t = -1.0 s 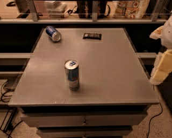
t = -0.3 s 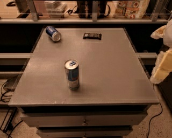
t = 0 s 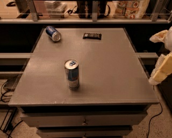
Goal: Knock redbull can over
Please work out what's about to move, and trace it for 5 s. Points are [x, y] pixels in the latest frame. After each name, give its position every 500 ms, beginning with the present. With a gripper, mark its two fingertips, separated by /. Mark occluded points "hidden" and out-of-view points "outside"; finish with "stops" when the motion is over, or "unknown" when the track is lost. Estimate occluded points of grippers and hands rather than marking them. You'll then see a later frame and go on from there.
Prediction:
Red Bull can: [72, 74] [72, 74] [72, 74] [72, 74] [72, 74] [72, 74] [72, 74] [72, 73] [71, 72] [75, 64] [77, 62]
robot gripper: [150, 40]/[152, 82] [136, 43]/[137, 84] [118, 44]/[120, 85] [110, 46]/[112, 86] [101, 48]/[103, 87] [92, 51]/[93, 87] [82, 55]/[81, 85] [72, 59]/[69, 83] [66, 62]/[63, 78] [69, 56]/[68, 71] [71, 56]/[71, 69]

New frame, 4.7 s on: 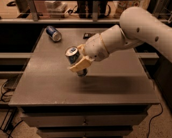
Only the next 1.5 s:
robot gripper: [70, 54]/[69, 68] [71, 57]/[72, 70] [72, 59]/[75, 71] [73, 60]/[77, 72]

